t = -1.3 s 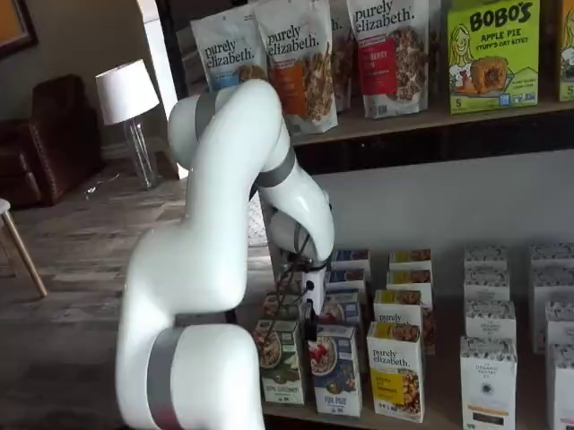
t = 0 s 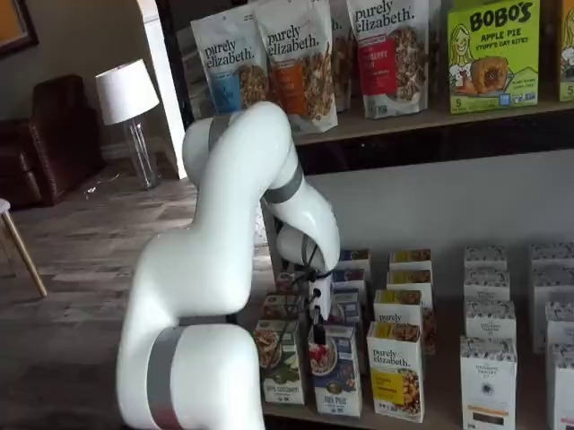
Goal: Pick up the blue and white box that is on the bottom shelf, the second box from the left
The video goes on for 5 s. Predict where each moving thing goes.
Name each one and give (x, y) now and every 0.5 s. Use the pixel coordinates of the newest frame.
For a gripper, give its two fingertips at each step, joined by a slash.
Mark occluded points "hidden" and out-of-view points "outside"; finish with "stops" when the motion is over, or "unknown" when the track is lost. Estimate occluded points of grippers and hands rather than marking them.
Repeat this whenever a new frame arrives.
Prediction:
blue and white cereal box: (335, 370) (335, 370) (335, 370) (335, 370) (335, 370) (335, 370) (335, 371) (334, 375) (327, 381) (311, 379) (293, 365)
gripper: (320, 340)/(326, 312) (322, 343)/(327, 316) (325, 347)/(331, 321) (327, 351)/(332, 326) (327, 352)/(332, 332) (328, 351)/(332, 336) (329, 351)/(332, 338) (326, 355)/(329, 341) (319, 359)/(323, 345) (303, 357)/(307, 342) (285, 342)/(290, 327)

